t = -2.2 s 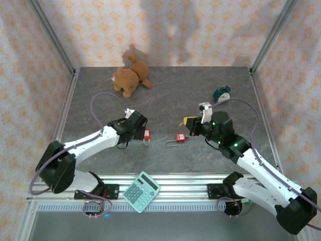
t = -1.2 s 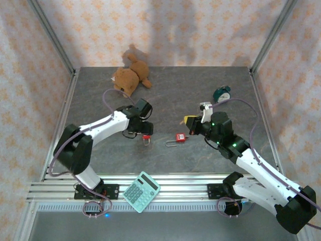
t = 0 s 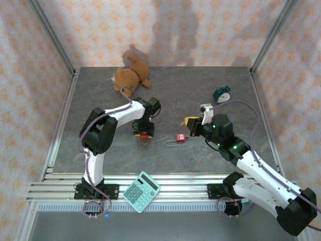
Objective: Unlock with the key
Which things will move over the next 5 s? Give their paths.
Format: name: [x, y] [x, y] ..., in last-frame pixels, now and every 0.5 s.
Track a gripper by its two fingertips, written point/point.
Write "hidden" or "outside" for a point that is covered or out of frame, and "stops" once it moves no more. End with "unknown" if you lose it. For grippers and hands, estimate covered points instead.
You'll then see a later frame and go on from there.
red padlock: [144, 136] [142, 135] [147, 129] [155, 127] [162, 129] [165, 130] [165, 130] [165, 130] [162, 130] [158, 129] [157, 129]
small metal key: [184, 123] [184, 123] [183, 123] [180, 123] [176, 123] [173, 123] [172, 123] [170, 125] [168, 125] [166, 124] [163, 124]
robot's left gripper: [140, 135]/[149, 137] [140, 135]/[147, 136] [139, 127]/[146, 129] [156, 127]/[161, 131] [164, 129]/[169, 135] [164, 128]/[169, 133] [163, 129]/[167, 133] [163, 129]/[167, 134] [161, 130]/[165, 134] [158, 130]/[163, 135] [157, 130]/[162, 134]
robot's right gripper: [187, 119]/[187, 119] [187, 119]/[187, 119] [187, 119]/[187, 119] [184, 117]/[184, 117] [178, 119]/[178, 119] [176, 120]/[176, 120] [175, 121]/[175, 121] [173, 122]/[173, 122] [170, 123]/[170, 123] [168, 122]/[168, 122] [166, 122]/[166, 122]

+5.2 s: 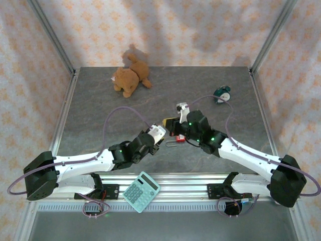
red padlock: [156, 130] [156, 130] [156, 130] [156, 130] [156, 130] [156, 129] [156, 130] [157, 131] [160, 132] [164, 132] [166, 132]
small metal key: [162, 124] [162, 124] [162, 124] [163, 125] [163, 125] [163, 126] [164, 126] [165, 127] [167, 126] [170, 126] [171, 127]
robot's left gripper: [156, 130]/[161, 134] [157, 131]/[161, 135] [156, 131]/[161, 135] [157, 131]/[161, 135] [155, 129]/[160, 133] [157, 130]/[161, 134] [157, 131]/[162, 135] [158, 132]/[162, 137] [159, 131]/[164, 135] [164, 131]/[168, 135] [166, 129]/[170, 134]
robot's right gripper: [165, 121]/[165, 121] [164, 123]/[164, 123] [165, 122]/[165, 122] [166, 123]/[166, 123] [165, 125]/[165, 125] [165, 126]/[165, 126] [165, 126]/[165, 126] [167, 126]/[167, 126] [169, 125]/[169, 125] [172, 126]/[172, 126] [172, 126]/[172, 126]

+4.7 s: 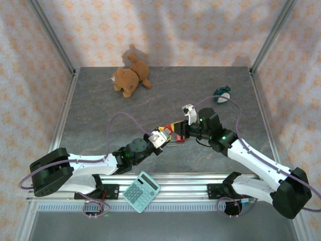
red padlock: [166, 132] [166, 132] [169, 133] [185, 131] [193, 128] [190, 127] [186, 125] [183, 124] [183, 124] [183, 123] [180, 124]
small metal key: [171, 127] [172, 127] [175, 126] hidden hidden hidden hidden [192, 122] [192, 122] [192, 121] [189, 121]
robot's left gripper: [166, 130]/[170, 134] [166, 130]/[170, 134] [165, 128]/[169, 132] [164, 124]/[165, 126] [164, 122]/[168, 126] [164, 118]/[171, 124] [163, 109]/[173, 116] [183, 105]/[189, 115] [179, 121]/[184, 130] [181, 119]/[184, 127] [181, 122]/[183, 126]
robot's right gripper: [172, 126]/[172, 126] [173, 126]/[173, 126] [175, 120]/[180, 118] [183, 113]/[190, 113] [202, 116]/[211, 119] [192, 124]/[201, 129] [183, 117]/[190, 123] [208, 115]/[215, 123] [209, 119]/[217, 127] stops

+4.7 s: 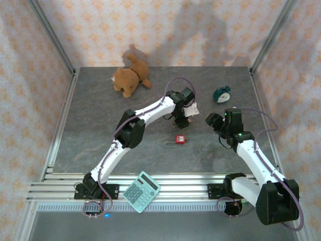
red padlock: [182, 123] [179, 125] [174, 126] [167, 124] [162, 125] [161, 128] [163, 129] stops
small metal key: [191, 120] [188, 123] hidden [174, 123] [171, 125] [170, 127] [172, 129] stops
robot's left gripper: [181, 120]/[184, 126] [178, 123]/[180, 127] [175, 118]/[178, 124] [169, 123]/[171, 128] [161, 123]/[163, 127] [161, 126]/[163, 130] [164, 129]/[165, 133] stops
robot's right gripper: [209, 118]/[217, 126] [209, 118]/[217, 125] [206, 115]/[213, 121] [188, 116]/[196, 119] [182, 121]/[189, 122] [180, 123]/[187, 123] [174, 128]/[182, 127] [174, 128]/[181, 127] [174, 128]/[182, 127] [175, 120]/[184, 122] [171, 124]/[177, 129]

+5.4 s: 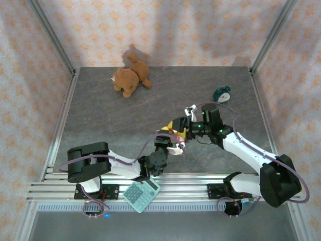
red padlock: [166, 131] [166, 131] [166, 131] [167, 131] [172, 113] [172, 115] [171, 125] [168, 143] [160, 144] stops
small metal key: [175, 131] [174, 131] [174, 131] [175, 131] hidden hidden [178, 127] [169, 152] [162, 154] stops
robot's left gripper: [168, 128]/[169, 131] [167, 127]/[168, 131] [167, 127]/[168, 130] [165, 124]/[169, 132] [153, 122]/[161, 131] [153, 111]/[161, 122] [166, 118]/[168, 126] [163, 118]/[166, 125] [125, 110]/[137, 113] [102, 115]/[116, 112] [101, 116]/[115, 113]
robot's right gripper: [169, 127]/[174, 132] [169, 127]/[173, 130] [170, 127]/[172, 129] [170, 127]/[172, 129] [179, 111]/[180, 113] [179, 113]/[181, 115] [178, 118]/[180, 119] [179, 119]/[181, 120] [163, 137]/[172, 137] [155, 145]/[165, 141] [158, 146]/[165, 142]

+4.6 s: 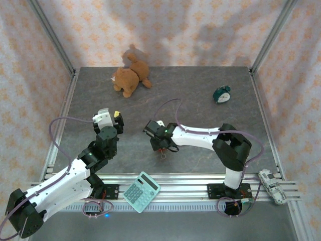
red padlock: [160, 144] [160, 142] [162, 135] [163, 130] stops
red padlock: hidden hidden [178, 142] [178, 142] [179, 141] [181, 136] [187, 126] stops
small metal key: [163, 155] [164, 153] [165, 146] [165, 139] stops
robot's left gripper: [102, 115]/[115, 112] [101, 116]/[114, 113] [99, 117]/[112, 114] [101, 118]/[114, 115] [103, 120]/[116, 117] [103, 120]/[116, 118] [104, 121]/[117, 118] [105, 121]/[118, 119] [101, 113]/[123, 112] [87, 121]/[106, 118] [94, 113]/[113, 112]
robot's right gripper: [156, 144]/[166, 141] [158, 146]/[164, 143] [161, 133]/[165, 132] [163, 128]/[172, 125] [177, 145]/[188, 140] [181, 136]/[193, 132] [186, 126]/[198, 126] [178, 132]/[190, 134] [193, 106]/[211, 108] [209, 117]/[228, 118] [217, 118]/[236, 120]

